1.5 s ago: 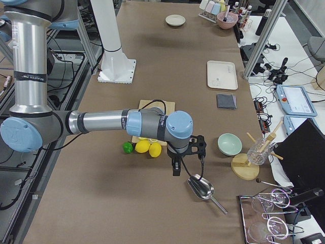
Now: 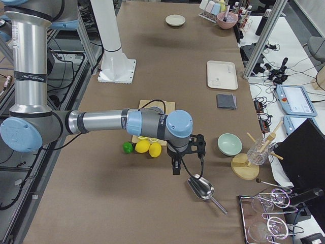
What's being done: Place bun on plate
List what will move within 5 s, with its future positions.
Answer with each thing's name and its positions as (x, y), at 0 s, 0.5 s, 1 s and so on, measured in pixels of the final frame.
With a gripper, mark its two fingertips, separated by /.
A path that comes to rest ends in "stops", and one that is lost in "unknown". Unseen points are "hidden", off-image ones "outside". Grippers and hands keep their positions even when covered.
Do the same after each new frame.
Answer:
robot's left gripper: outside outside outside outside outside outside/(181, 3) (178, 5)/(177, 8) (177, 11)/(176, 13) (175, 13)/(174, 16) (174, 14)/(173, 17) (173, 16)/(172, 18)
robot's right gripper: (175, 151)/(176, 170) (175, 150)/(176, 169) (177, 149)/(178, 168) (177, 148)/(178, 167) (178, 148)/(180, 167) (181, 144)/(184, 161) (185, 139)/(188, 157) (185, 139)/(189, 156) (186, 138)/(189, 156) (187, 137)/(189, 154) (188, 136)/(190, 153)

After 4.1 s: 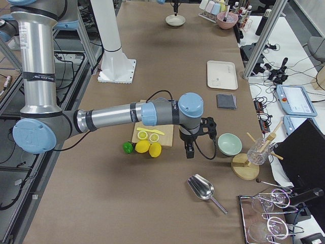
round cream plate: (175, 20) (175, 20) (175, 20) (173, 21) (178, 23) (183, 26) (187, 31) (183, 44) (180, 58) (177, 63) (173, 66)
robot's left gripper: (175, 13)/(174, 16) (173, 15)/(172, 17) (172, 16)/(172, 18) (173, 17)/(173, 17) (178, 16)/(178, 16) (183, 14)/(183, 14) (184, 28)/(184, 29) (183, 42)/(183, 42) (177, 52)/(177, 52) (169, 62)/(169, 63) (168, 65)/(168, 65)
robot's right gripper: (186, 138)/(189, 156) (187, 137)/(189, 154) (188, 135)/(190, 153) (188, 135)/(190, 153) (189, 136)/(192, 153) (194, 120)/(198, 136) (193, 99)/(195, 111) (176, 97)/(179, 109) (163, 104)/(166, 115) (159, 105)/(162, 116) (157, 106)/(160, 116)

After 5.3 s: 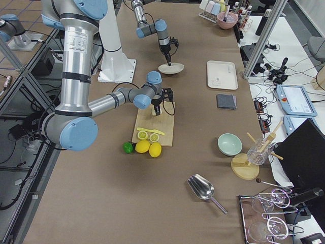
small pale bun: (157, 111) (157, 111) (159, 106) (163, 91) (168, 76) (170, 71) (170, 71) (170, 72) (171, 74) (172, 75) hidden
robot's left gripper: (168, 65)/(168, 66) (170, 63)/(171, 65) (174, 56)/(176, 59) (178, 49)/(180, 53) (187, 36)/(187, 41) (191, 25)/(190, 31) (188, 17)/(187, 22) (187, 7)/(186, 12) outside outside outside
robot's right gripper: (156, 109)/(158, 116) (157, 111)/(157, 113) (158, 109)/(158, 110) (163, 95)/(163, 96) (168, 74)/(168, 75) (172, 68)/(172, 69) (170, 68)/(170, 69) (169, 67)/(169, 69) (171, 60)/(172, 68) (170, 60)/(170, 69) (176, 61)/(176, 70)

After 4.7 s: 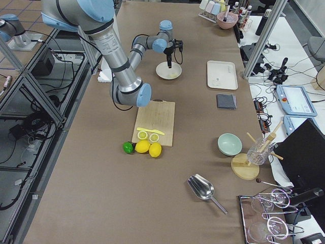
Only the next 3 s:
robot's right gripper: (170, 60)/(170, 68) (181, 66)/(182, 74) (193, 96)/(197, 107) (184, 124)/(188, 140) (175, 146)/(179, 164) (174, 153)/(177, 171) (175, 153)/(178, 171)

